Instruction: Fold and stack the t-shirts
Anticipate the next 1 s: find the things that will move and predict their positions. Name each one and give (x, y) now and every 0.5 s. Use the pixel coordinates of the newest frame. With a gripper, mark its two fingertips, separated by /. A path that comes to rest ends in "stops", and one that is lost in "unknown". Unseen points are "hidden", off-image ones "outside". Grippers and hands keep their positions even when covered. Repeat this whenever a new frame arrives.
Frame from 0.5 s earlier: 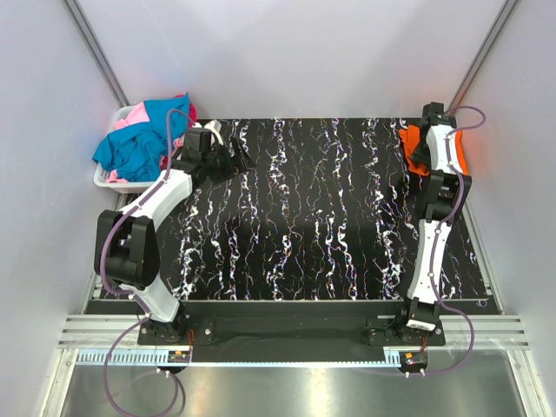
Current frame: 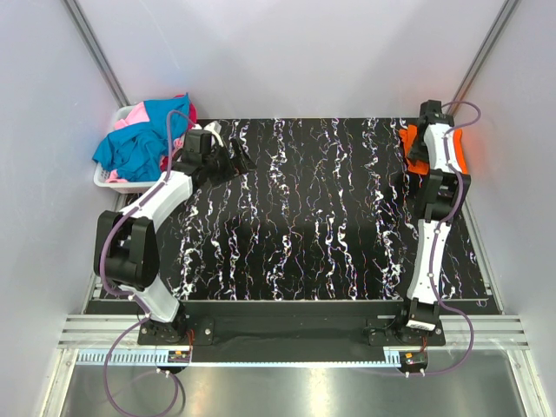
robot's left gripper: (234, 176)/(256, 167) (234, 175)/(256, 166) (216, 173)/(242, 166)
robot's right gripper: (415, 165)/(429, 169) (409, 129)/(426, 135) (351, 166)/(368, 169)

